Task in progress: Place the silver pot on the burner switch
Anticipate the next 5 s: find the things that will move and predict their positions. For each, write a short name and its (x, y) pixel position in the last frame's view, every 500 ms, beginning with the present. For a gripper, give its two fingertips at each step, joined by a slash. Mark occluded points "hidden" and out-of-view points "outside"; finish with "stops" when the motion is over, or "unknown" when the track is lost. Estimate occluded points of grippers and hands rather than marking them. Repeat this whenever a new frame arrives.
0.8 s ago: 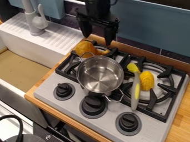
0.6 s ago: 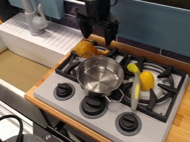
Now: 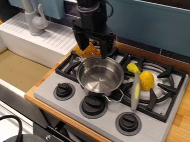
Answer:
silver pot: (100, 76) (100, 76) (100, 76) (100, 76) (99, 76) (95, 75) (85, 76) (76, 77) (76, 78) (78, 80) (89, 85)
orange toy chicken drumstick: (89, 50) (89, 50) (89, 50) (89, 50) (89, 50) (89, 53) (90, 55) (91, 56) stops
black robot gripper: (83, 50)/(104, 58) (71, 55)/(93, 64) (66, 64)/(91, 70) (68, 72)/(87, 74) (73, 74)/(79, 76) (71, 72)/(76, 74) (61, 72)/(66, 74) (53, 73)/(58, 75) (53, 74)/(58, 76) (54, 78)/(59, 80) (64, 84)/(69, 86)

